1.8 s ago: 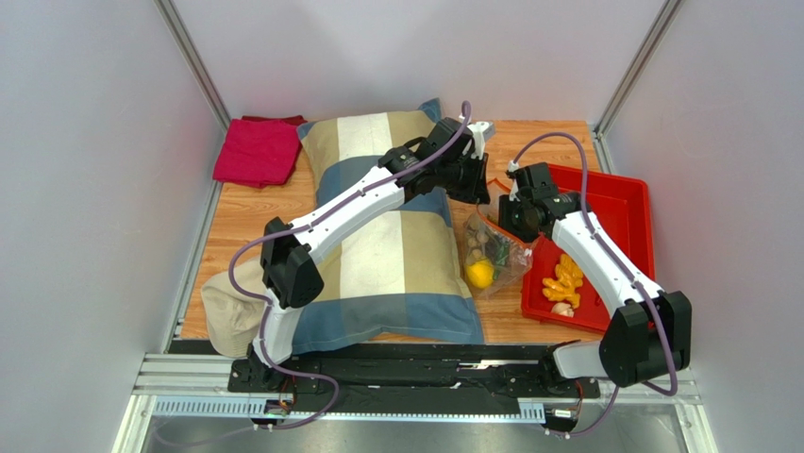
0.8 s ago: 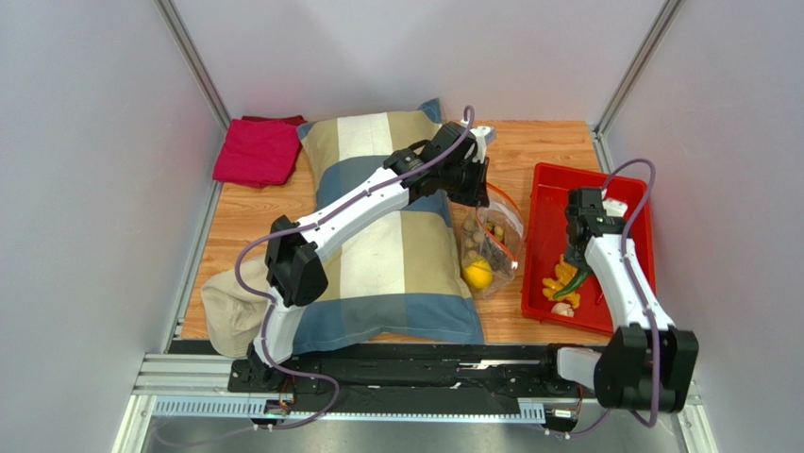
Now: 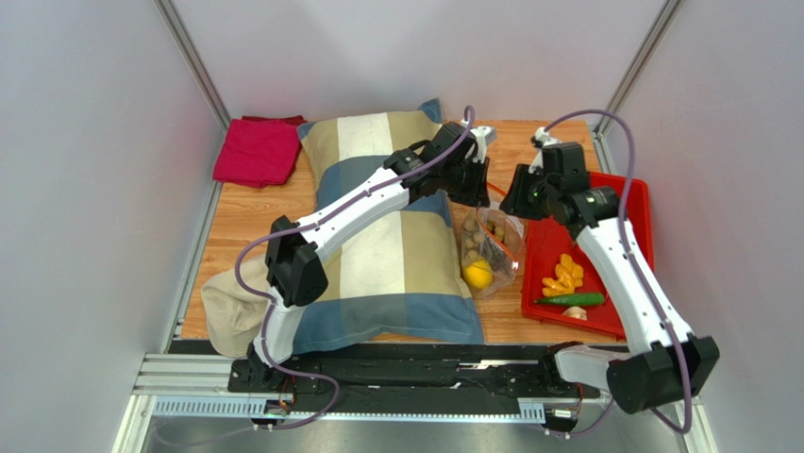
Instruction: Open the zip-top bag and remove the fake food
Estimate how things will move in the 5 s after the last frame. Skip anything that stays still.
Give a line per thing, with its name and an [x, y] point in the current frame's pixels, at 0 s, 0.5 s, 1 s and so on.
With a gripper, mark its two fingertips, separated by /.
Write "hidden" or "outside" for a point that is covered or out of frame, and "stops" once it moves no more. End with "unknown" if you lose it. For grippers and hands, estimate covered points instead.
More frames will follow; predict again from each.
bunch of tan longans: [482, 235] [481, 237] [477, 240] [480, 237] [494, 220] [500, 210] [539, 207] [583, 257] [598, 290] stops
bunch of dark red grapes: [496, 255] [497, 255] [498, 256] [503, 256] [505, 238] [503, 233] [500, 233] [498, 232] [498, 232] [500, 238] [501, 246]
robot's left gripper: [489, 205]/[489, 205] [491, 207]/[491, 207] [491, 212]/[491, 212] [495, 208]/[495, 208] [505, 199]/[505, 199] [482, 221]/[482, 221] [481, 214]/[481, 214] [481, 215]/[481, 215] [483, 213]/[483, 213] [484, 212]/[484, 212] [479, 219]/[479, 219]
robot's right gripper: [502, 207]/[511, 208] [485, 227]/[496, 229] [471, 240]/[494, 244] [487, 241]/[490, 241] [500, 228]/[503, 229] [499, 216]/[501, 218] [525, 178]/[527, 179] [577, 263]/[603, 275] [532, 189]/[555, 196] [489, 236]/[493, 236] [477, 260]/[499, 263]

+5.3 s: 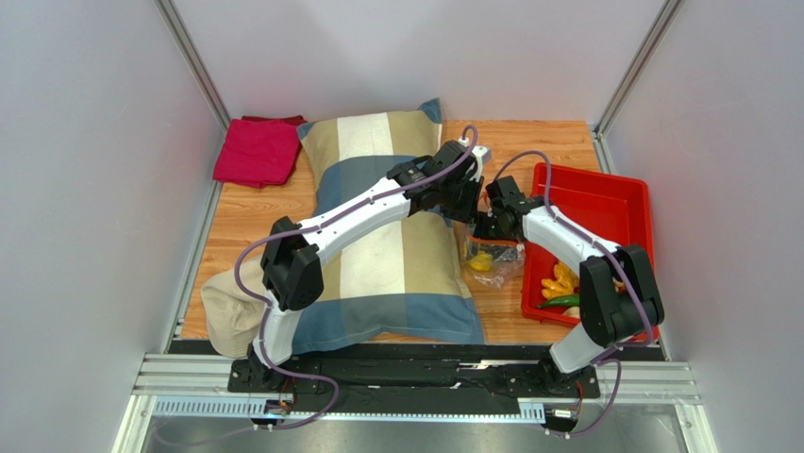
clear zip-top bag with orange zipper: [495, 247] [494, 247] [497, 237] [501, 231] [498, 238] [496, 245] [495, 245] [495, 245] [495, 247] [496, 251] [497, 253]
yellow lemon: [480, 258] [482, 255] [487, 240] [506, 232] [515, 199] [536, 196] [571, 267] [546, 257] stops
bunch of dark red grapes: [501, 250] [501, 247] [499, 236] [477, 225] [487, 238] [496, 248] [495, 248] [495, 248] [496, 250] stops
robot's left gripper: [477, 222]/[477, 222] [477, 225]/[477, 225] [477, 225]/[477, 225] [494, 216]/[494, 216] [474, 202]/[474, 202] [476, 213]/[476, 213] [478, 214]/[478, 214] [480, 214]/[480, 214] [481, 214]/[481, 214] [479, 213]/[479, 213] [477, 221]/[477, 221]
robot's right gripper: [468, 258]/[492, 262] [464, 255]/[494, 257] [469, 244]/[497, 246] [486, 234]/[515, 237] [489, 241]/[517, 244] [528, 166]/[557, 181] [560, 257]/[594, 272] [523, 203]/[531, 205] [487, 233]/[488, 233] [486, 247]/[507, 248] [482, 260]/[509, 259]

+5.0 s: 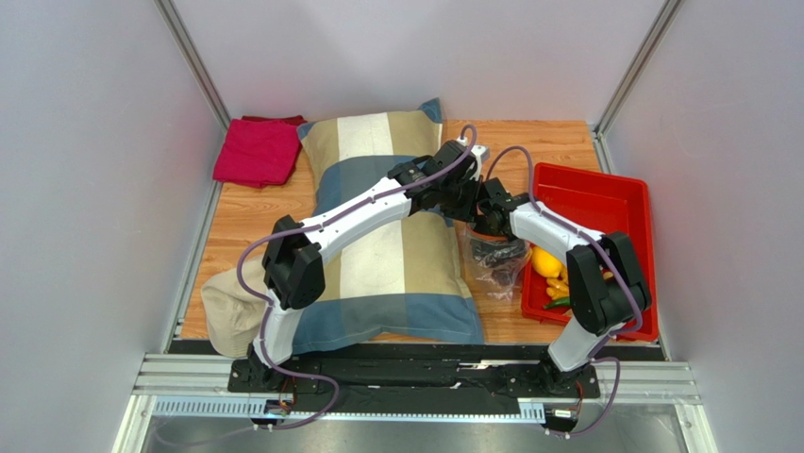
clear zip-top bag with orange zipper: [498, 253] [497, 250] [497, 249] [500, 250] [500, 254] [513, 249] [513, 247] [500, 216] [488, 173] [501, 160] [512, 162]
bunch of dark red grapes: [498, 255] [497, 256] [498, 252] [502, 242] [505, 230] [499, 193] [499, 186] [544, 182] [575, 239] [584, 261] [578, 262]
robot's left gripper: [477, 220]/[477, 220] [478, 222]/[478, 222] [480, 217]/[480, 217] [476, 215]/[476, 215] [478, 215]/[478, 215] [481, 216]/[481, 216] [480, 218]/[480, 218] [474, 202]/[474, 202] [489, 135]/[489, 135] [480, 149]/[488, 157] [477, 125]/[505, 144]
robot's right gripper: [481, 260]/[509, 259] [493, 257]/[496, 257] [487, 241]/[490, 241] [501, 244]/[504, 245] [505, 233]/[507, 233] [496, 195]/[499, 195] [494, 185]/[496, 186] [558, 172]/[562, 174] [572, 225]/[575, 226] [573, 247]/[588, 253] [558, 240]/[594, 252]

